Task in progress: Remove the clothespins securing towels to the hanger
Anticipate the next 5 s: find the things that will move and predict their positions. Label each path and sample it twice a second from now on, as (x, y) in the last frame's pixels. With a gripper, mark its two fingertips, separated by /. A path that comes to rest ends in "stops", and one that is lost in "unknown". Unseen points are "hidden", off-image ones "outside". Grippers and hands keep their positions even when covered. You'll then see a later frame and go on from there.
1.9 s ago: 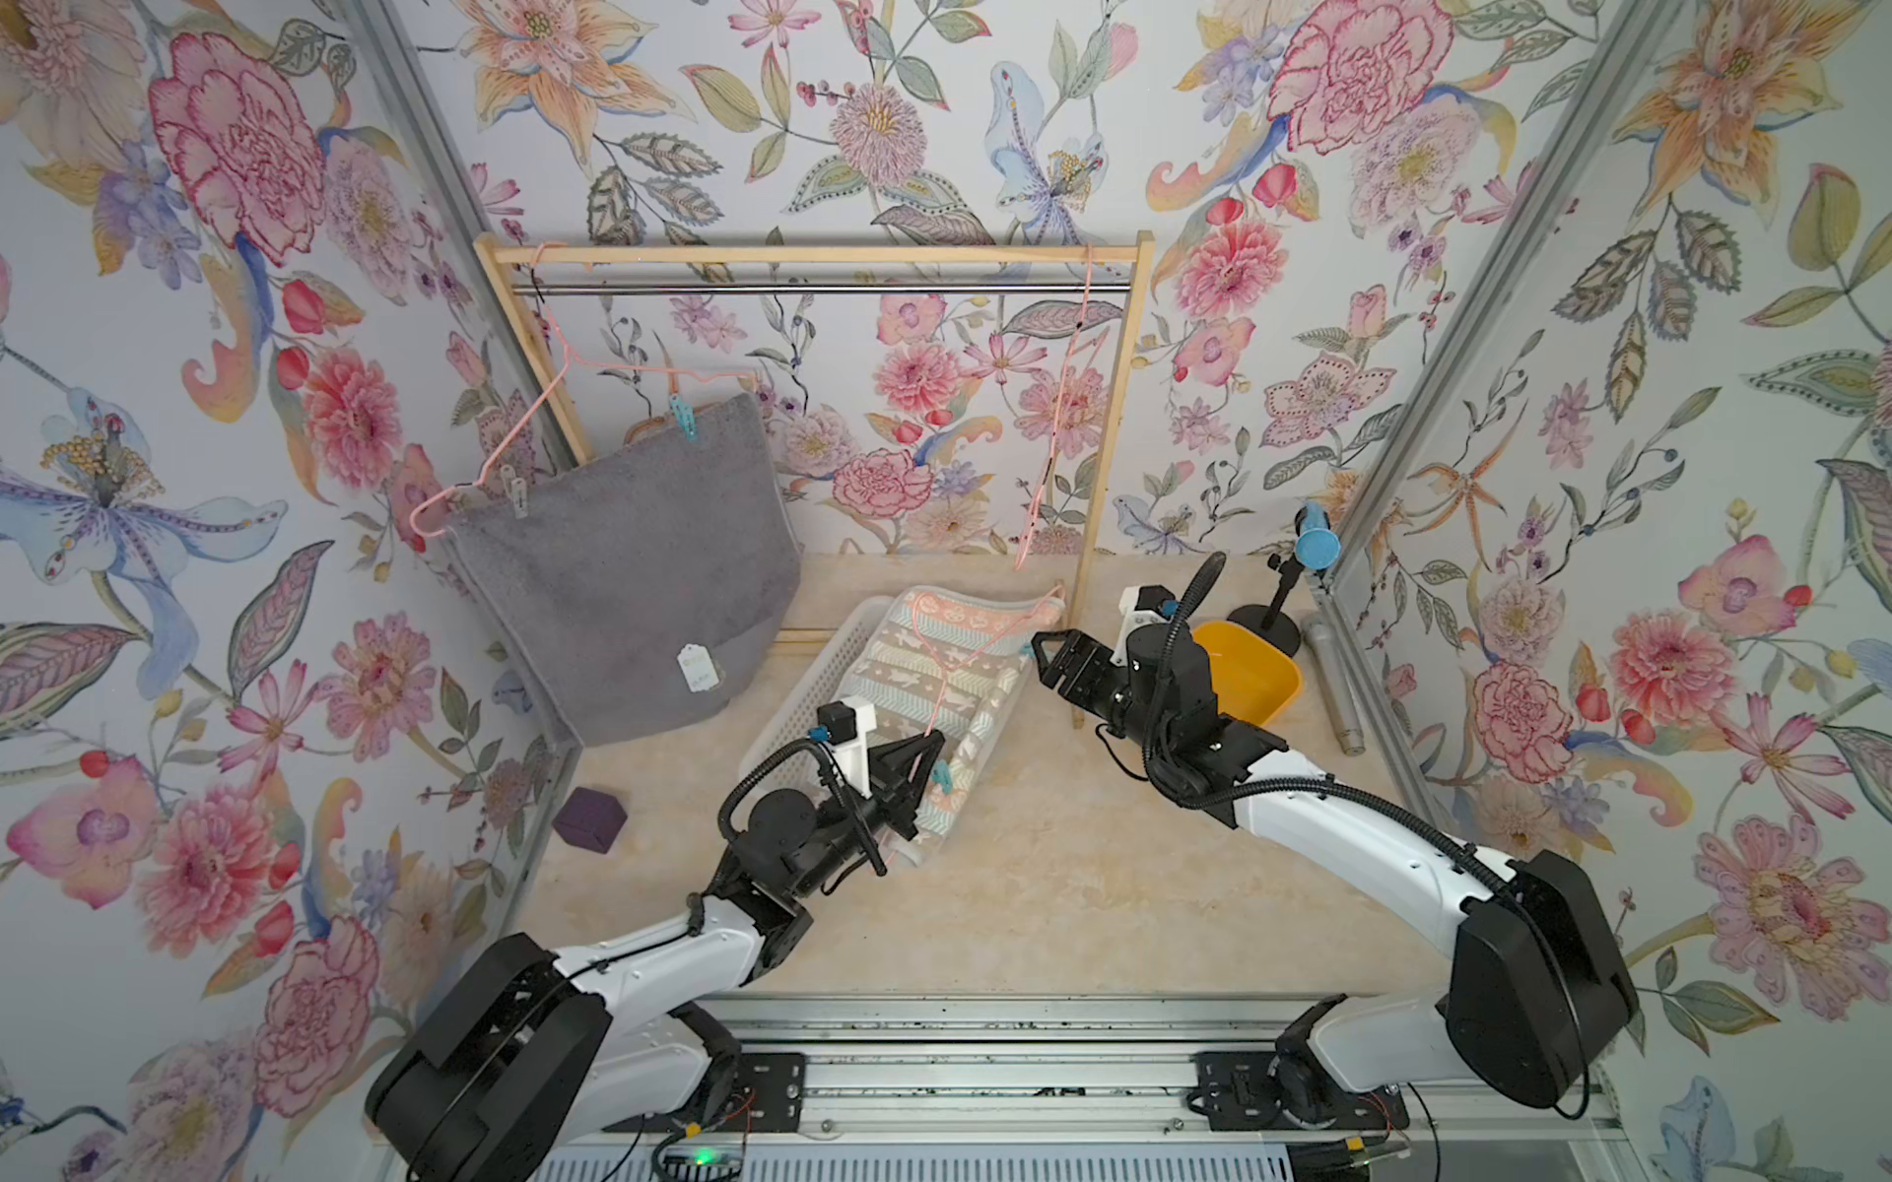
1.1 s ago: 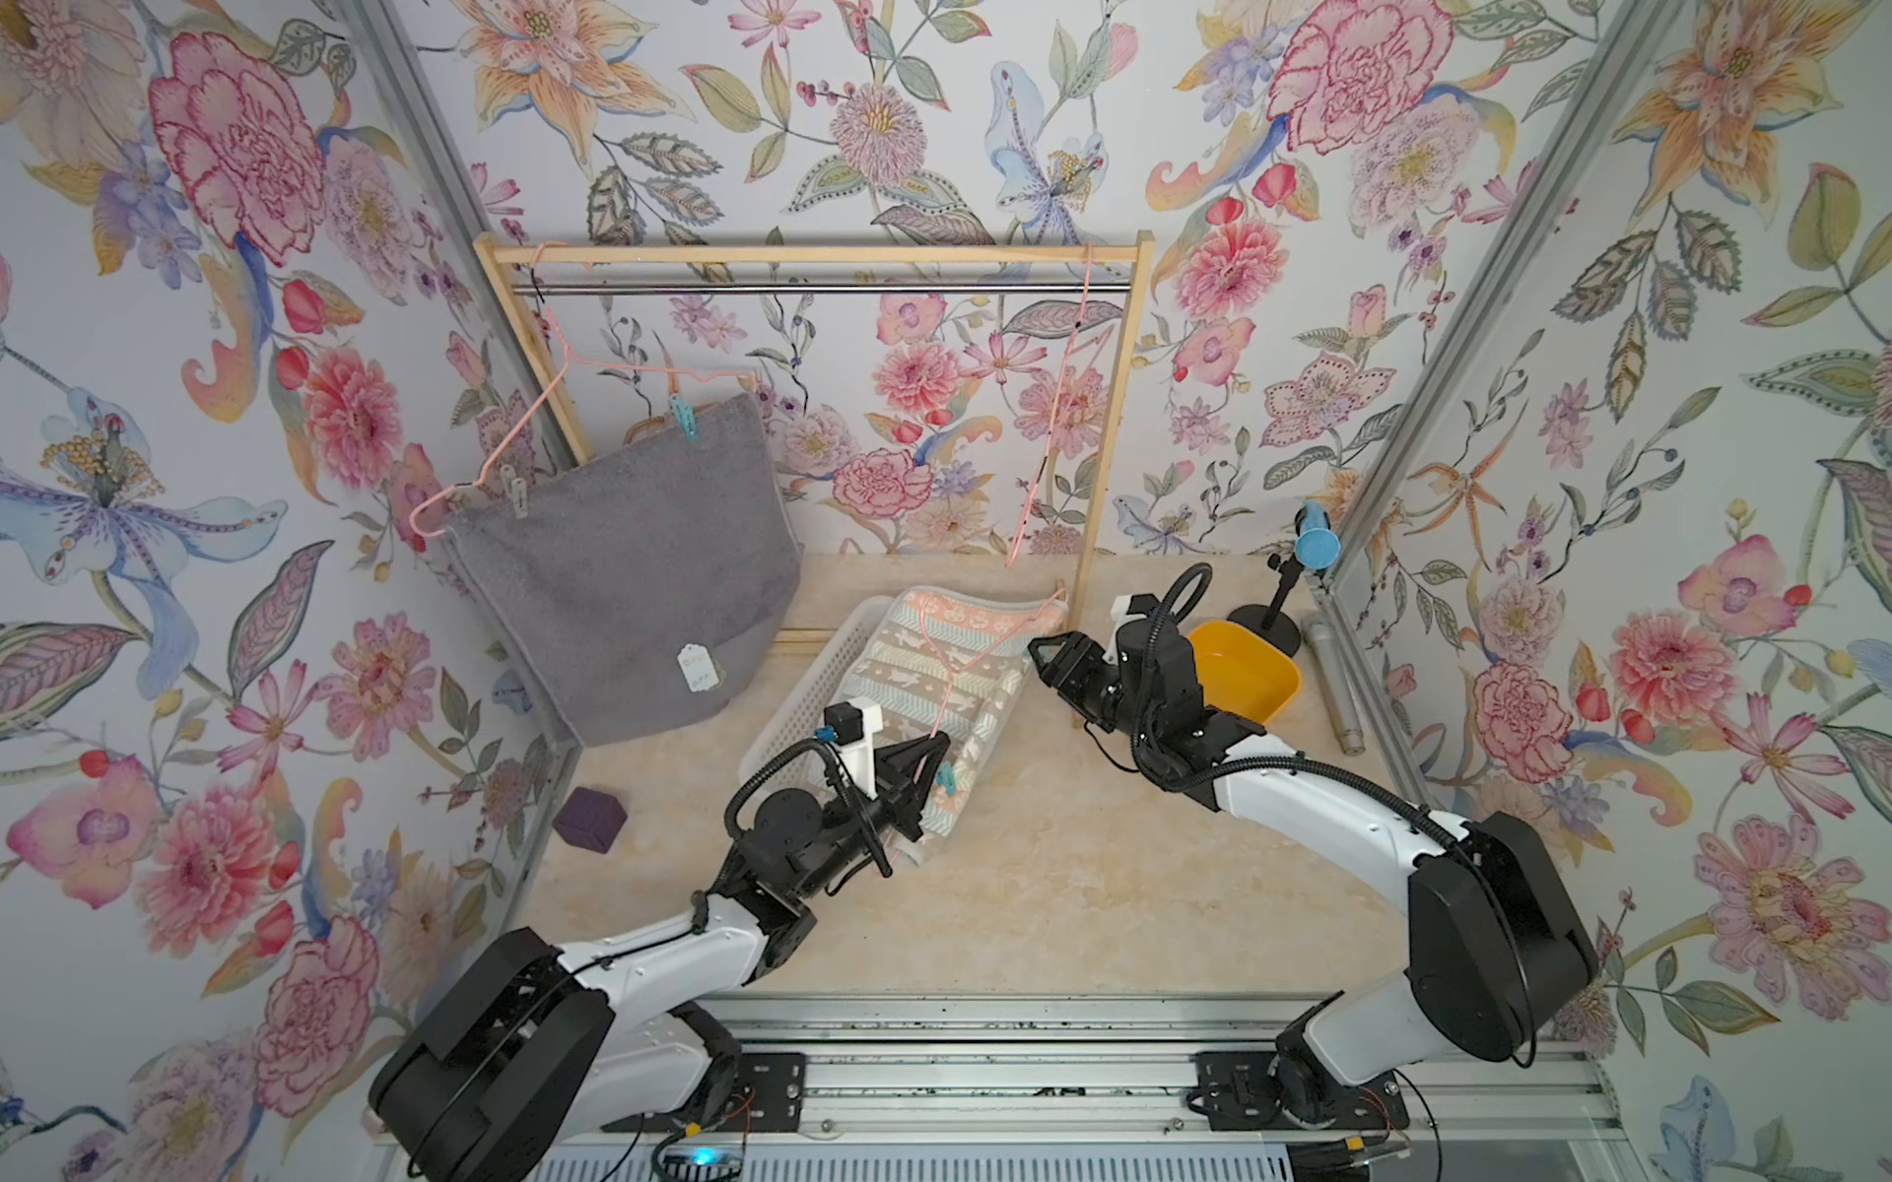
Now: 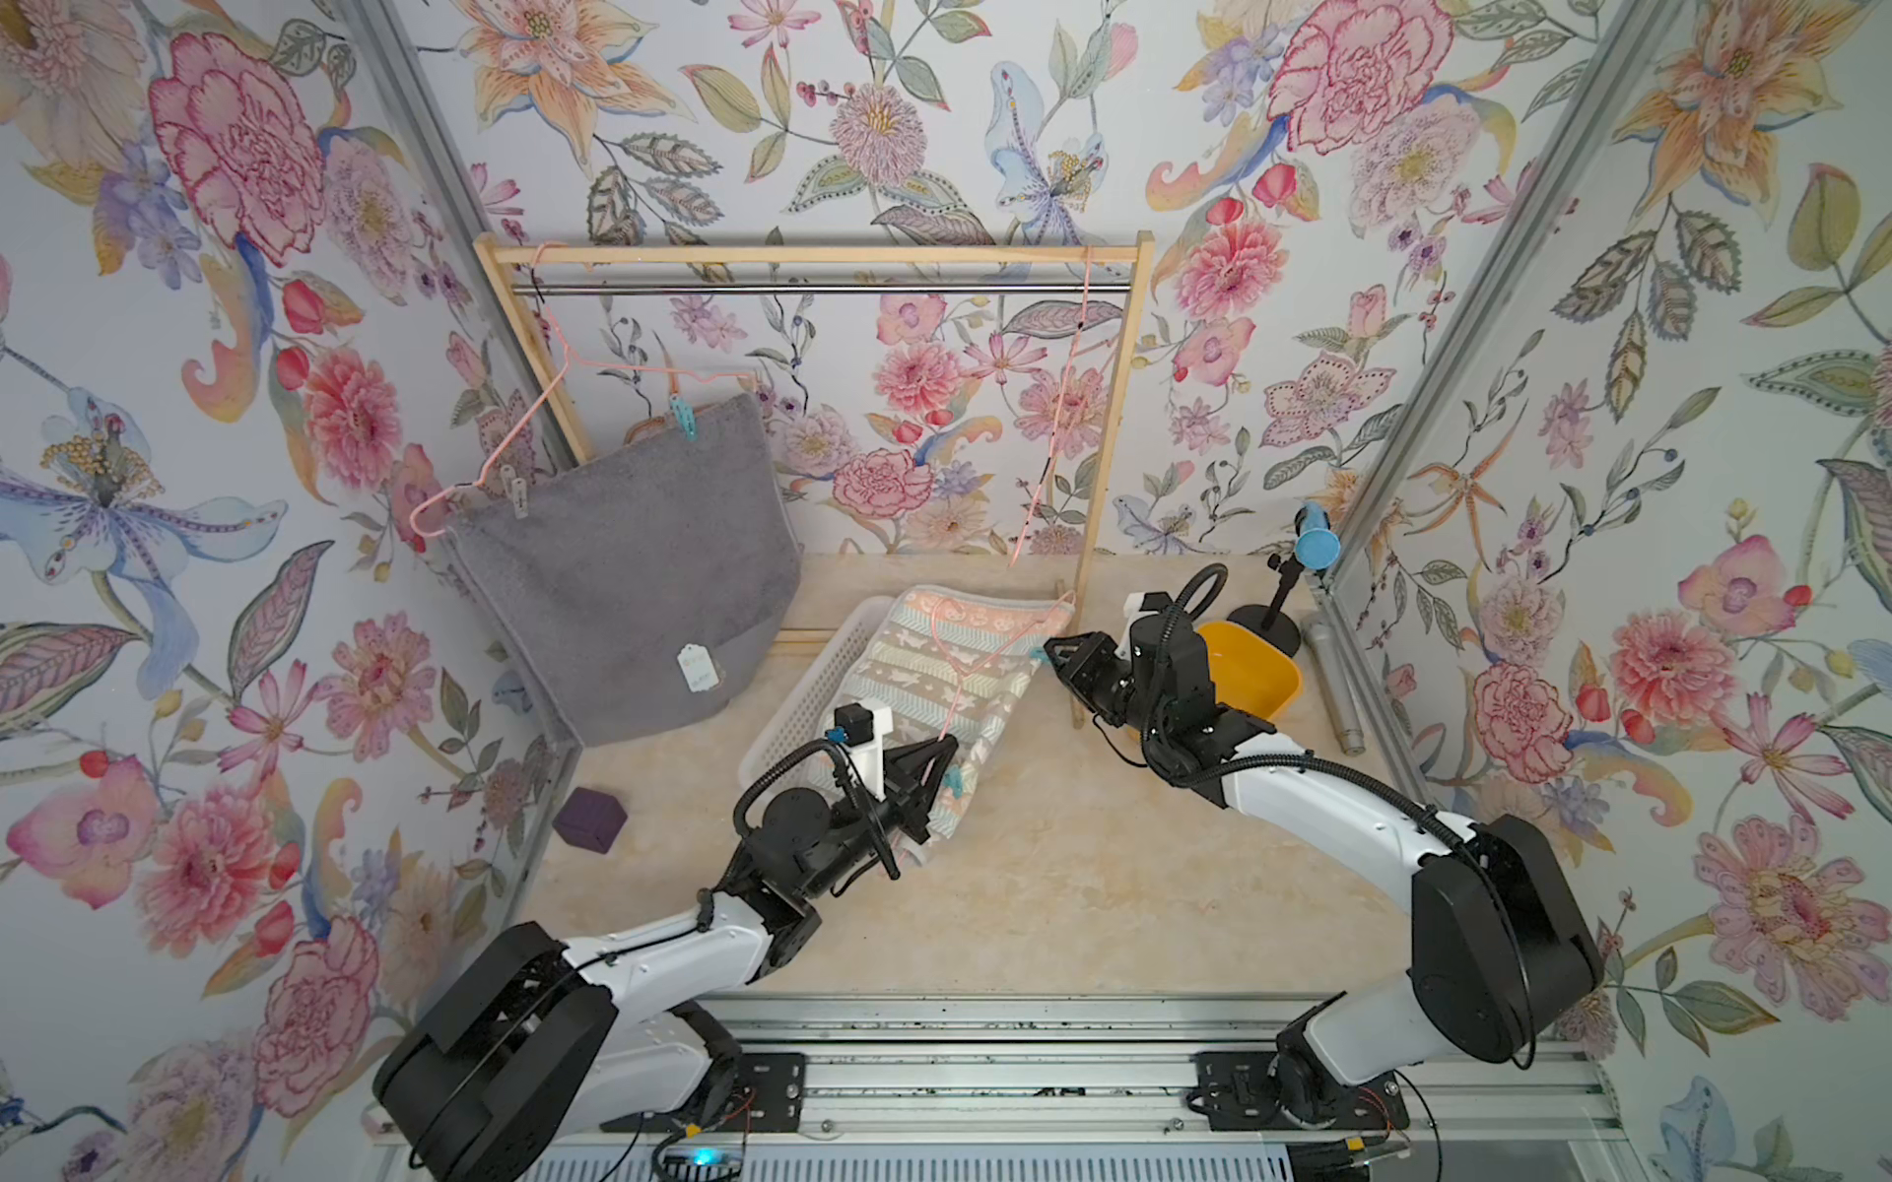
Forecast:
pink hanger: (973, 683) (973, 683) (973, 683) (973, 683) (973, 683) (973, 683) (973, 683) (972, 682) (970, 680) (961, 675) (915, 652)
teal clothespin: (1044, 650) (1048, 650) (1057, 648) (1093, 663) (1158, 709) (1154, 713) (1148, 710) (1152, 710) (1162, 712) hidden (1162, 712)
teal clothespin: (955, 783) (955, 783) (955, 783) (955, 783) (955, 783) (955, 783) (953, 783) (951, 782) (948, 780) (939, 777) (900, 758)
robot's left gripper: (954, 743)/(955, 744) (954, 743)/(955, 744) (954, 743)/(955, 744) (953, 744)/(955, 745) (953, 745)/(955, 746) (952, 746)/(954, 747) (950, 745)/(952, 745) (949, 745)/(951, 745) (946, 744)/(947, 745) (941, 744)/(943, 745) (882, 714)/(883, 714)
robot's right gripper: (1047, 643)/(1058, 655) (1050, 649)/(1056, 655) (1063, 642)/(1069, 648) (1117, 649)/(1123, 654) (1197, 680)/(1204, 684) (1167, 704)/(1174, 708) (1123, 684)/(1129, 688) (1159, 679)/(1168, 685) (1149, 670)/(1209, 699) (1029, 691)/(1086, 702) (949, 718)/(996, 727)

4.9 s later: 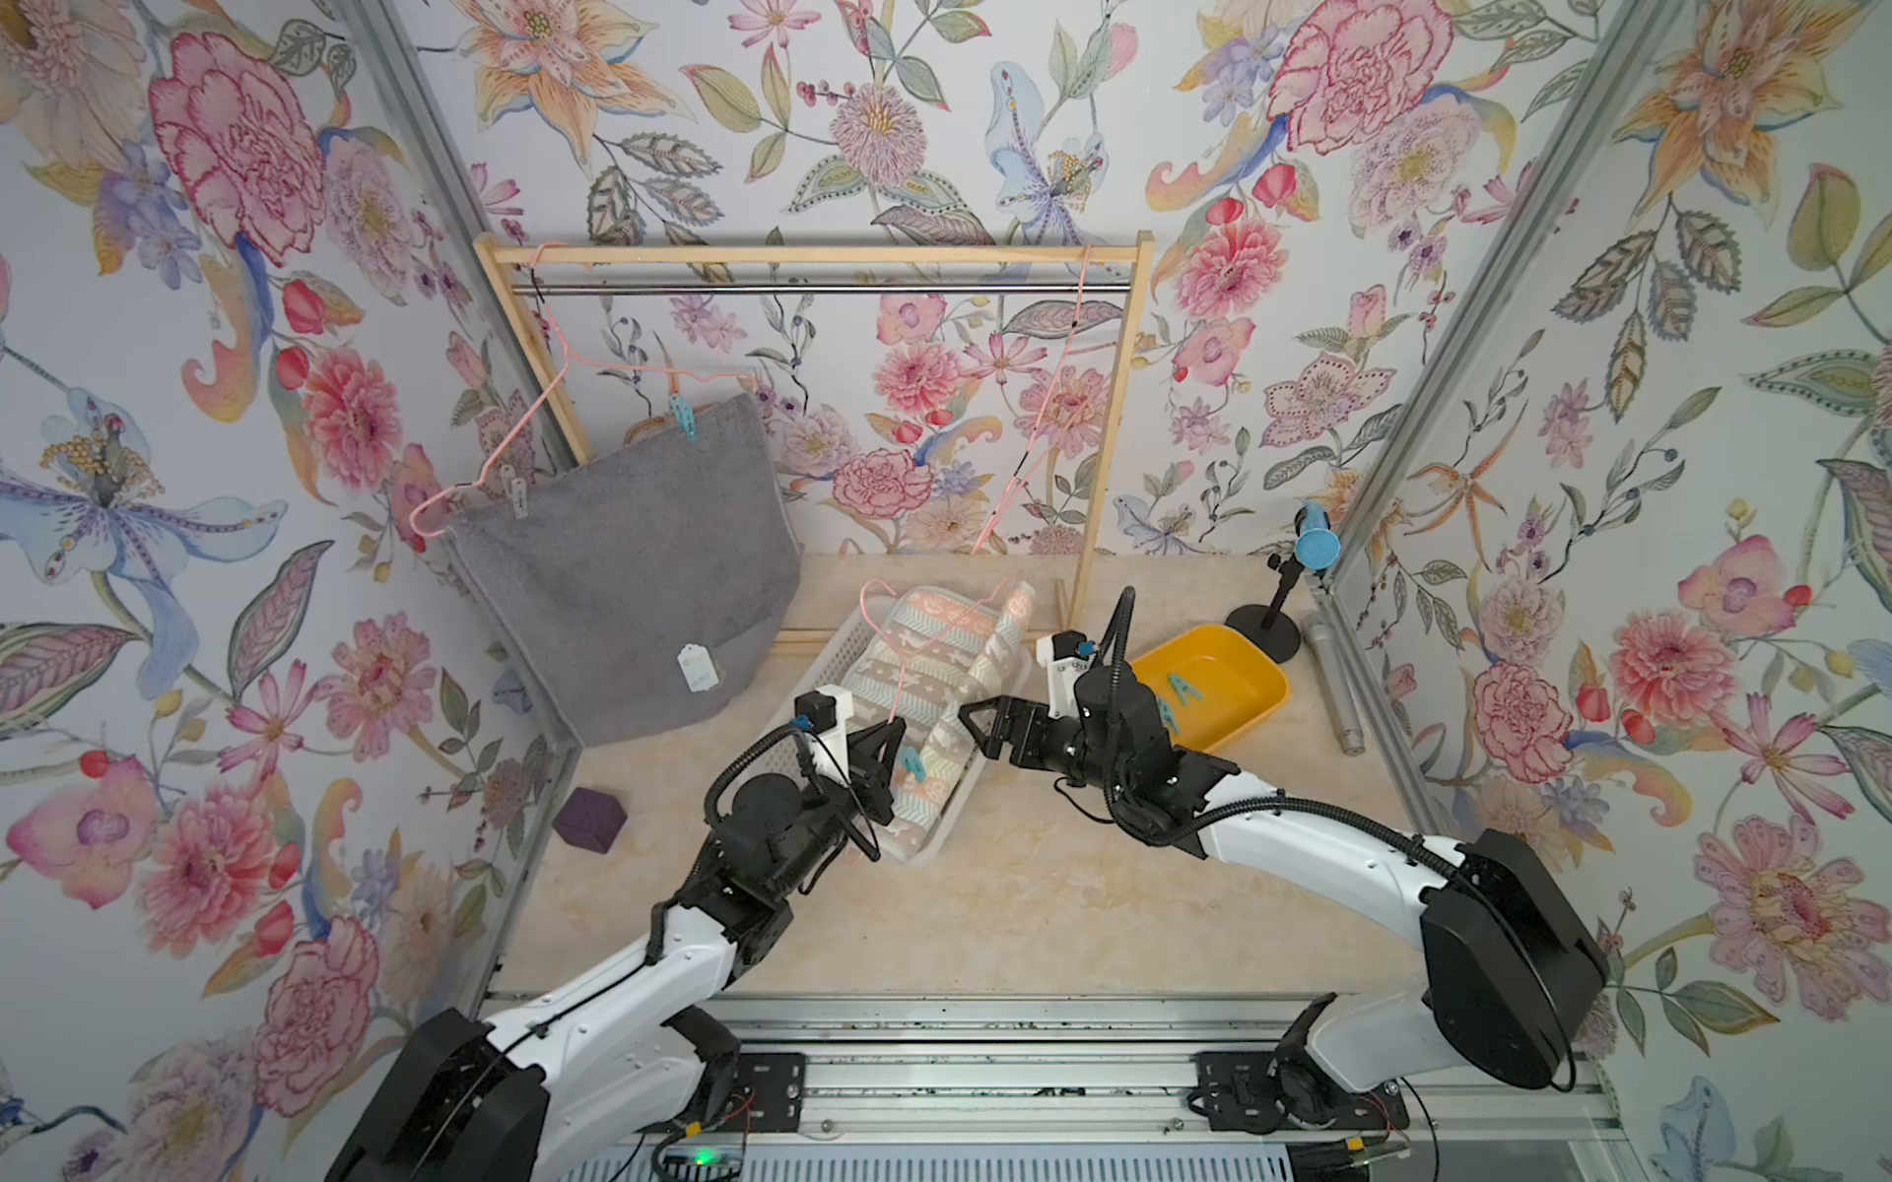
striped pastel towel: (934, 697) (912, 695) (874, 673) (876, 673) (888, 678) (899, 683) (911, 688) (924, 687) (947, 690) (961, 685) (961, 681)
pink hanger: (928, 656) (862, 634) (794, 596) (809, 586) (829, 593) (846, 603) (863, 613) (879, 609) (928, 624) (965, 638) (968, 634)
teal clothespin: (911, 762) (856, 740) (805, 705) (819, 700) (835, 708) (848, 718) (861, 728) (872, 723) (915, 735) (948, 745) (957, 745)
robot's left gripper: (900, 723)/(902, 723) (840, 698)/(842, 698) (777, 658)/(779, 658) (797, 651)/(799, 650) (845, 676)/(846, 676) (863, 687)/(864, 687) (855, 687)/(856, 688) (855, 678)/(857, 679) (911, 694)/(912, 695) (938, 705)/(940, 706) (949, 705)/(950, 706)
robot's right gripper: (961, 712)/(1009, 721) (913, 721)/(952, 731) (885, 717)/(921, 723) (870, 715)/(906, 722) (875, 721)/(916, 728) (889, 712)/(929, 721) (910, 714)/(954, 723) (974, 689)/(1017, 699) (1023, 692)/(1066, 705) (1000, 716)/(1044, 725) (968, 728)/(1013, 733)

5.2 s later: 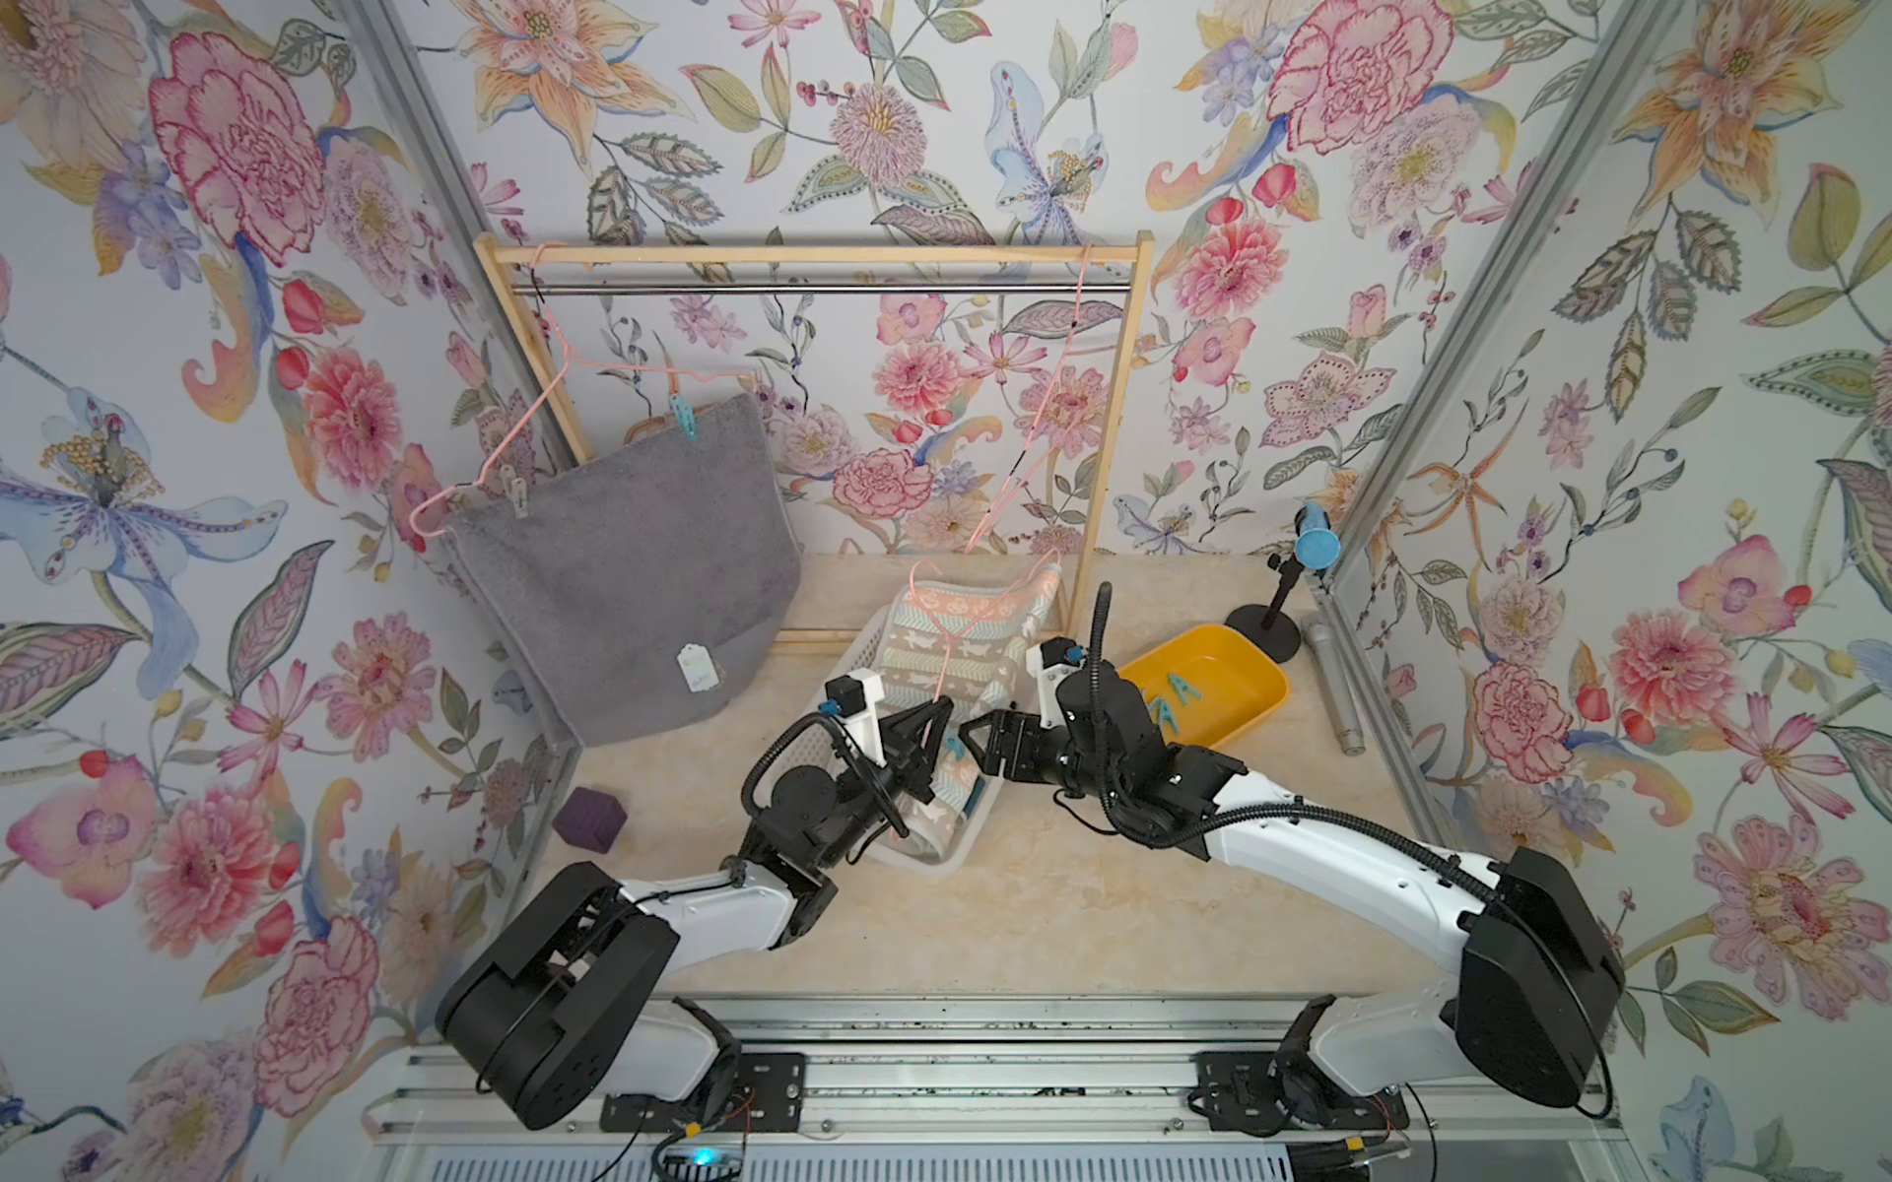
robot's right gripper: (961, 731)/(1007, 736) (954, 731)/(1000, 738) (971, 743)/(1013, 752) (991, 761)/(1030, 771) (1008, 734)/(1040, 750) (986, 734)/(1007, 758) (974, 742)/(990, 766) (972, 744)/(984, 765) (973, 743)/(980, 756) stops

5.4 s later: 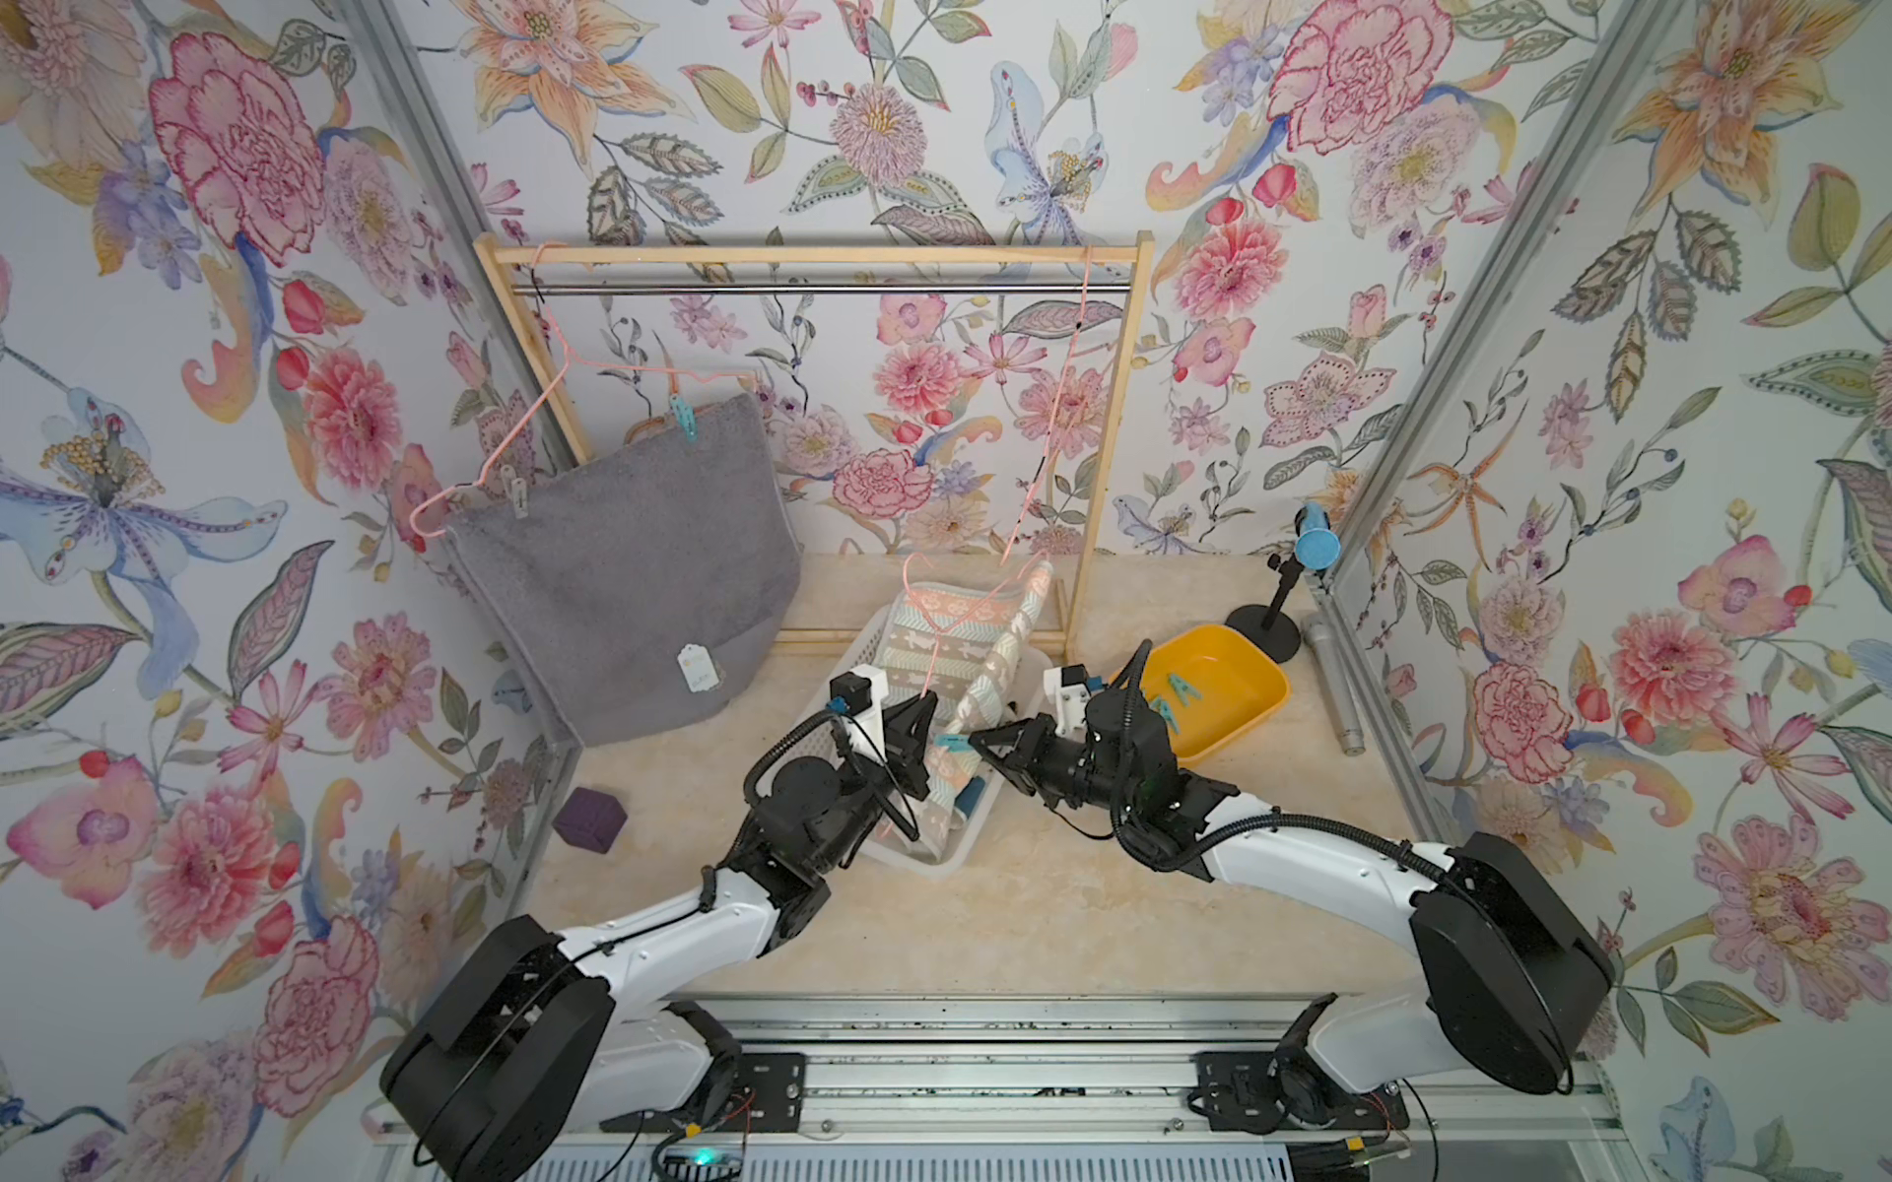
teal clothespin: (961, 742) (982, 732) (1074, 700) (1152, 680) (1172, 682) hidden hidden hidden (1218, 691) stops
robot's left gripper: (934, 698)/(935, 698) (928, 697)/(929, 697) (925, 696)/(927, 696) (923, 696)/(925, 696) (920, 694)/(922, 694) (918, 694)/(920, 695) (908, 671)/(910, 671) (897, 680)/(899, 681) (900, 689)/(901, 689) (917, 695)/(919, 695) (928, 701)/(930, 702)
robot's right gripper: (972, 738)/(975, 742) (987, 738)/(991, 742) (1087, 685)/(1092, 689) (1197, 679)/(1203, 683) (1210, 656)/(1217, 660) (1199, 670)/(1220, 677) (1160, 626)/(1226, 650) (1051, 679)/(1097, 688) (968, 696)/(999, 705) (935, 689)/(958, 697) (923, 717)/(937, 721)

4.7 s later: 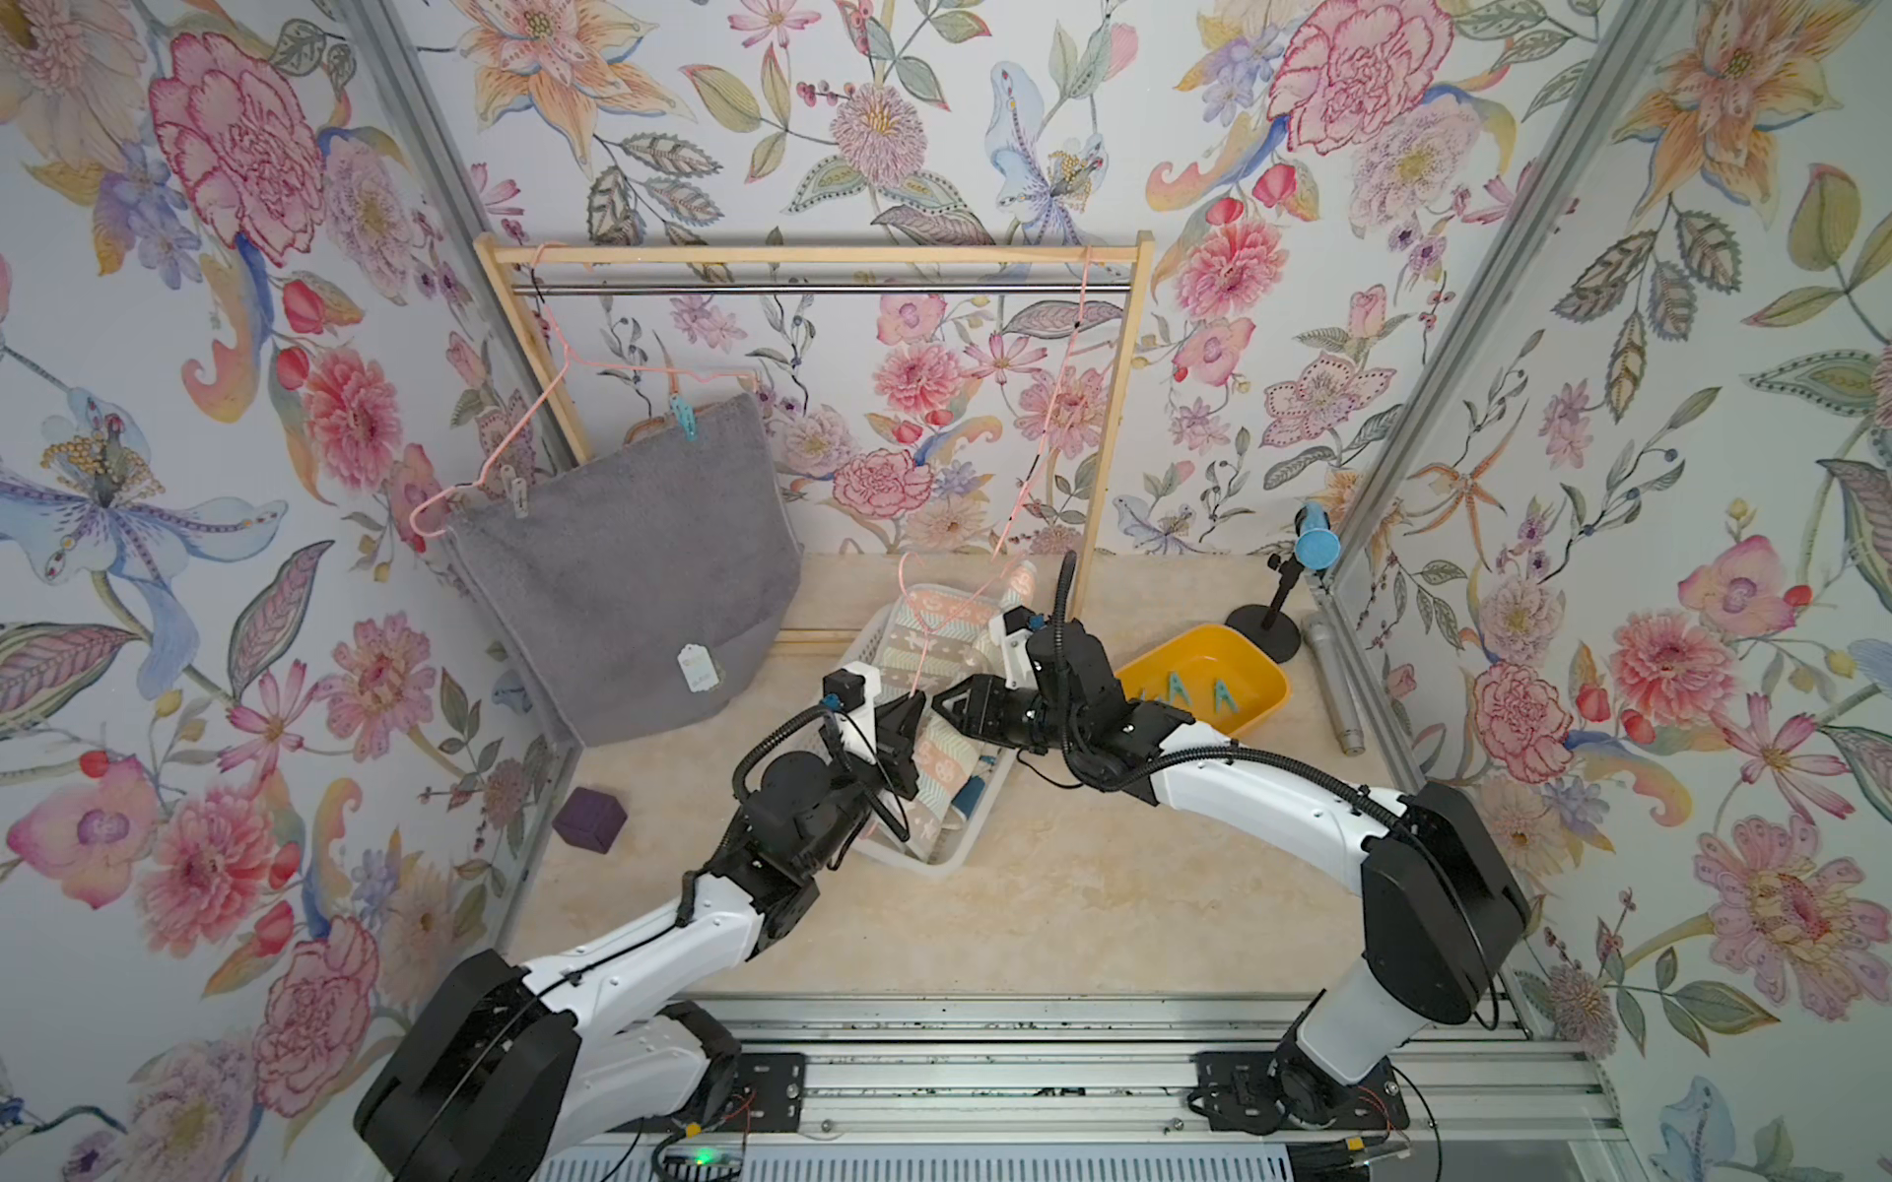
pink hanger: (949, 629) (946, 630) (943, 631) (940, 632) (940, 632) (939, 632) (936, 633) (932, 635) (910, 623) (881, 605) (857, 588)
robot's left gripper: (922, 697)/(924, 698) (928, 706)/(930, 707) (928, 709)/(929, 709) (920, 705)/(922, 705) (920, 705)/(921, 706) (920, 705)/(921, 705) (919, 709)/(920, 710) (918, 712)/(920, 713) (893, 700)/(894, 700) (861, 695)/(863, 695) (827, 657)/(829, 657)
robot's right gripper: (932, 703)/(952, 709) (921, 725)/(933, 728) (925, 716)/(928, 717) (917, 723)/(925, 726) (919, 726)/(920, 726) (913, 723)/(932, 728) (913, 724)/(922, 726) (913, 719)/(917, 720) stops

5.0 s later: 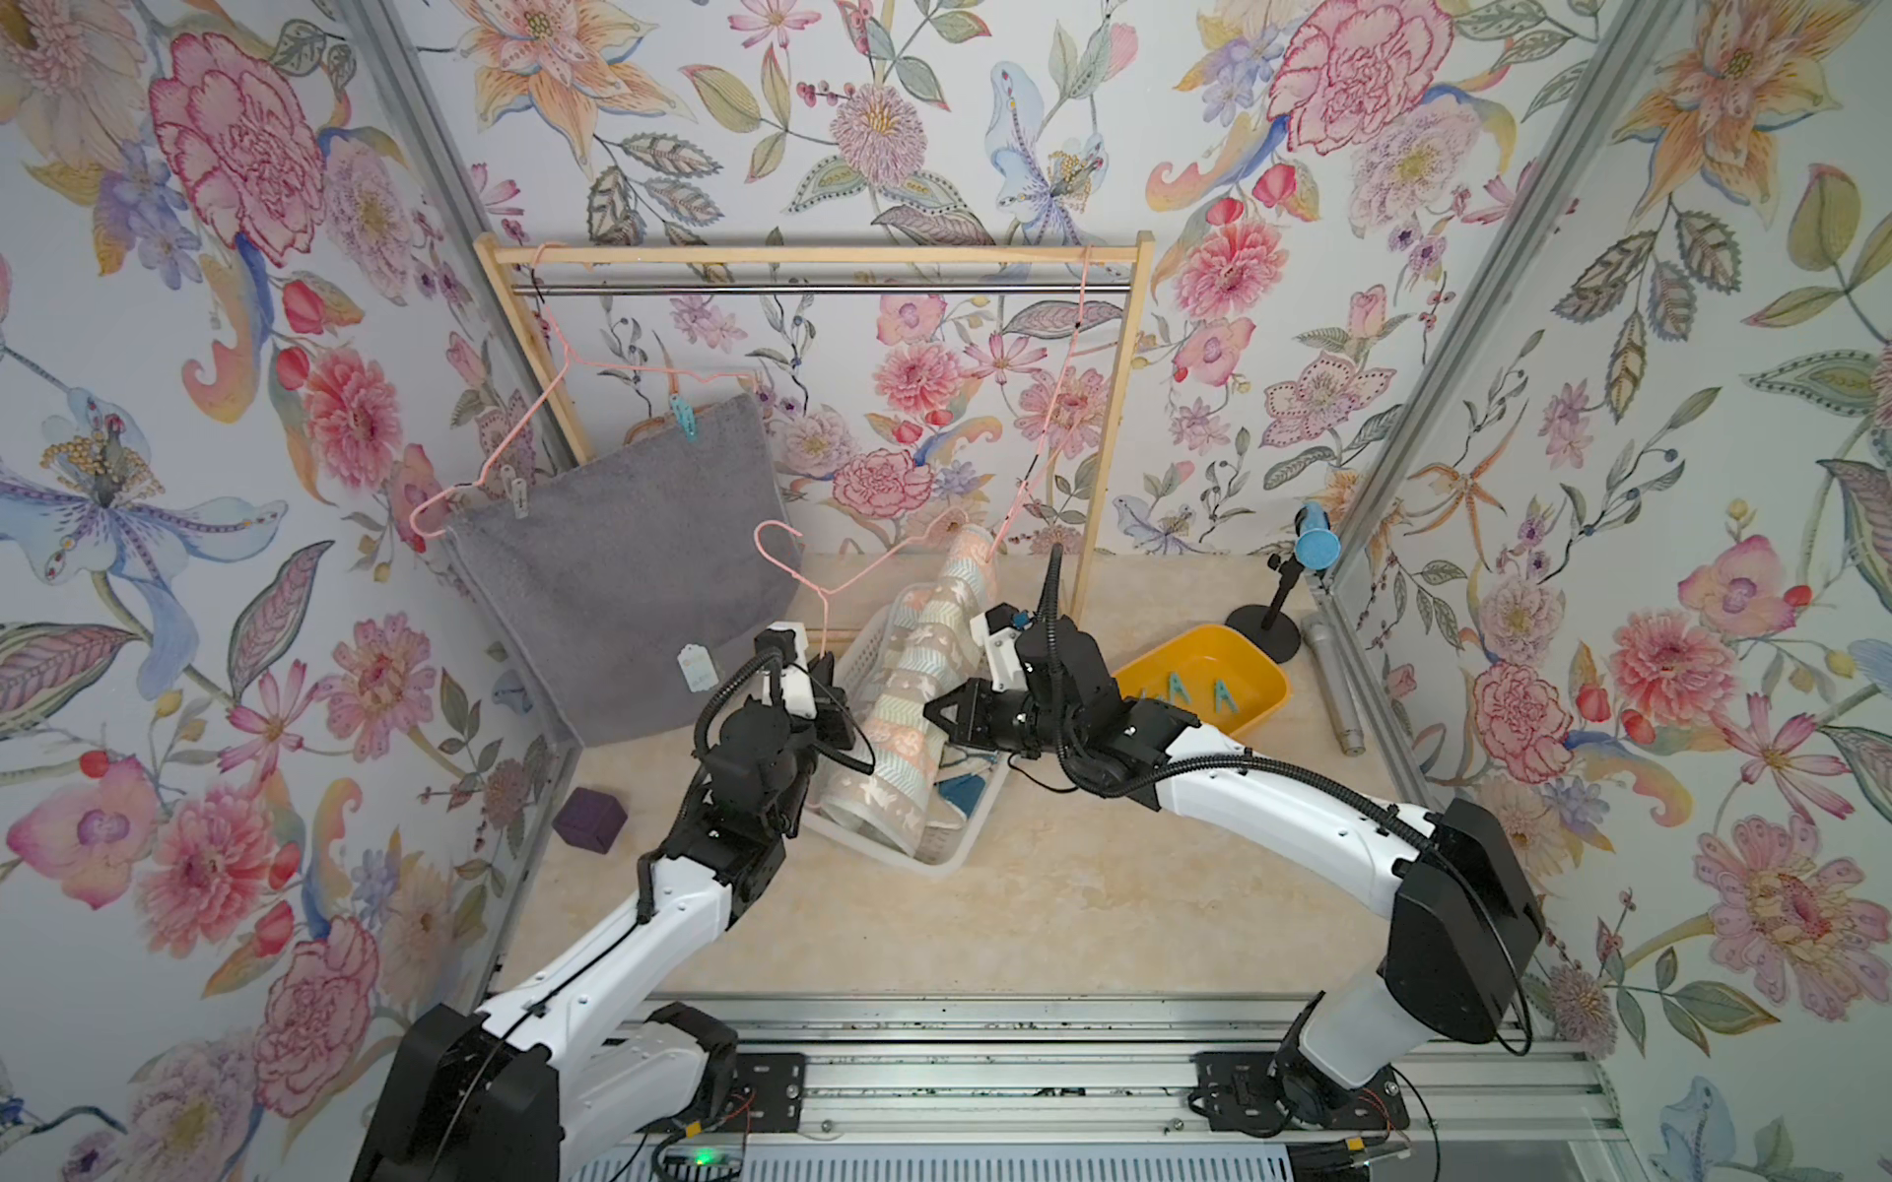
pink hanger: (857, 588) (847, 548) (844, 532) (844, 525) (846, 525) (847, 537) (846, 547) (846, 549) (846, 550) (844, 533) (843, 508)
robot's left gripper: (827, 657)/(829, 657) (818, 606)/(820, 606) (823, 595)/(825, 595) (825, 583)/(827, 583) (831, 585)/(833, 585) (831, 603)/(832, 603) (831, 608)/(833, 608) (830, 612)/(832, 612) (830, 613)/(832, 613) (831, 608)/(832, 608) (827, 567)/(829, 567)
robot's right gripper: (926, 710)/(927, 710) (937, 720)/(939, 721) (931, 736)/(932, 736) (927, 747)/(929, 747) (936, 760)/(937, 760) (944, 751)/(983, 752) (924, 698)/(958, 696) (886, 680)/(915, 682) (883, 712)/(915, 718) (888, 729)/(923, 734) (895, 744)/(931, 750)

